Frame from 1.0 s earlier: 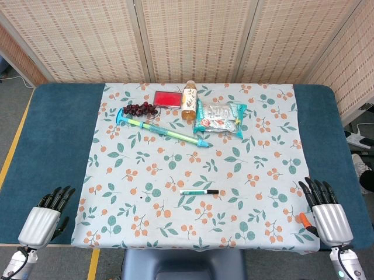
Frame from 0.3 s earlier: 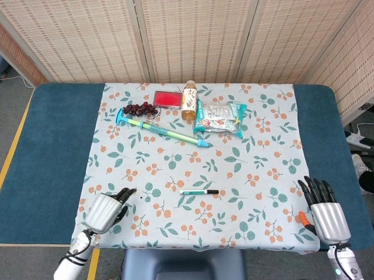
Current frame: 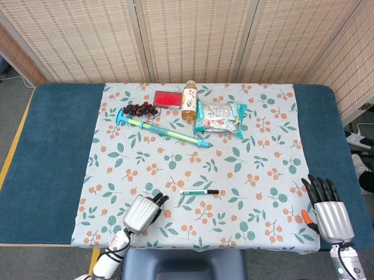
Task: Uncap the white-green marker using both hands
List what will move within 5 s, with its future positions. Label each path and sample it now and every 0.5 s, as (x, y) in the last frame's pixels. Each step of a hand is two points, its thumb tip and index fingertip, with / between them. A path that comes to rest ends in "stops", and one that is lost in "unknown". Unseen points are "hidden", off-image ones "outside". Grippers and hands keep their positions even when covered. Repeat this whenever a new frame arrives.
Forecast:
white-green marker: (196, 192) (196, 192) (196, 192) (196, 194) (195, 195) (189, 191) (182, 190) (180, 193) (182, 196) stops
black marker cap: (213, 192) (213, 192) (213, 192) (212, 193) (213, 195) (206, 191) (199, 190) (198, 193) (200, 196) stops
left robot hand: (161, 209)/(168, 197) (186, 198)/(190, 187) (192, 197)/(198, 190) (191, 197)/(197, 190) (191, 198)/(196, 190) (184, 194)/(189, 186) (176, 193)/(181, 186) (175, 196)/(180, 188) (178, 199)/(182, 191) stops
right robot hand: (303, 211)/(302, 178) (307, 208)/(307, 176) (309, 206)/(309, 174) (307, 207)/(307, 175) (303, 208)/(303, 177) (262, 203)/(258, 183) (220, 199)/(215, 187) (201, 198)/(198, 189) stops

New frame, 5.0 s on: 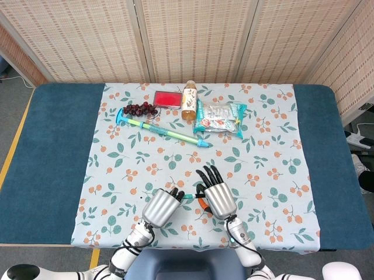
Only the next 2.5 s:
white-green marker: (183, 197) (181, 196) (162, 188) (154, 188) stops
black marker cap: (202, 196) (202, 194) (215, 188) (212, 191) stops
left robot hand: (179, 199)/(183, 192) (177, 199)/(182, 191) (156, 191)/(160, 182) (148, 192)/(153, 182) (147, 195)/(160, 171) (85, 200)/(88, 170)
right robot hand: (200, 198)/(198, 191) (200, 197)/(199, 190) (214, 191)/(212, 185) (212, 195)/(209, 185) (215, 194)/(207, 171) (286, 205)/(280, 176)

